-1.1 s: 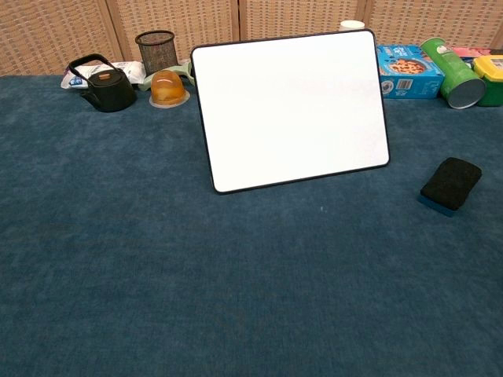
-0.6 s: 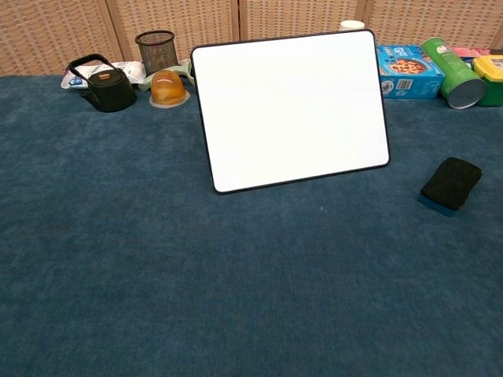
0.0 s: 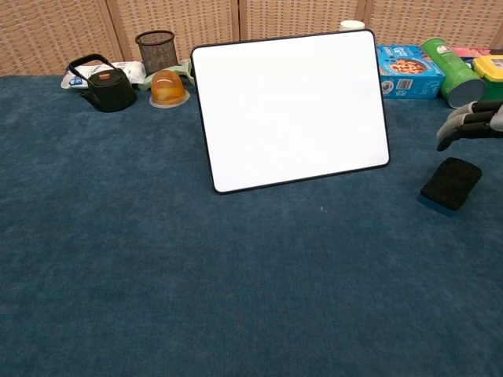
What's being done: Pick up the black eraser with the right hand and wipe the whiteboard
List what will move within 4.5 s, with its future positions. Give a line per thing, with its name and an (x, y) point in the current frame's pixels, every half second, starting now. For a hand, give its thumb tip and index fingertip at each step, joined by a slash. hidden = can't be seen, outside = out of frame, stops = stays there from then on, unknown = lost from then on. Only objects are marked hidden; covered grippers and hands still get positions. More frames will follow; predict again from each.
black eraser with blue base: (450, 186) (450, 186) (450, 186) (449, 181) (416, 117) (368, 86) (328, 90) (335, 96) (348, 99) (361, 126)
silver five-fingered robot hand: (501, 191)/(439, 149) (487, 205)/(419, 163) (476, 207)/(424, 176) (461, 200)/(430, 175) (426, 142)/(401, 105) (375, 112)/(354, 71) (333, 112)/(315, 77) (339, 117)/(319, 76) (344, 115)/(307, 43) (343, 120)/(305, 46)

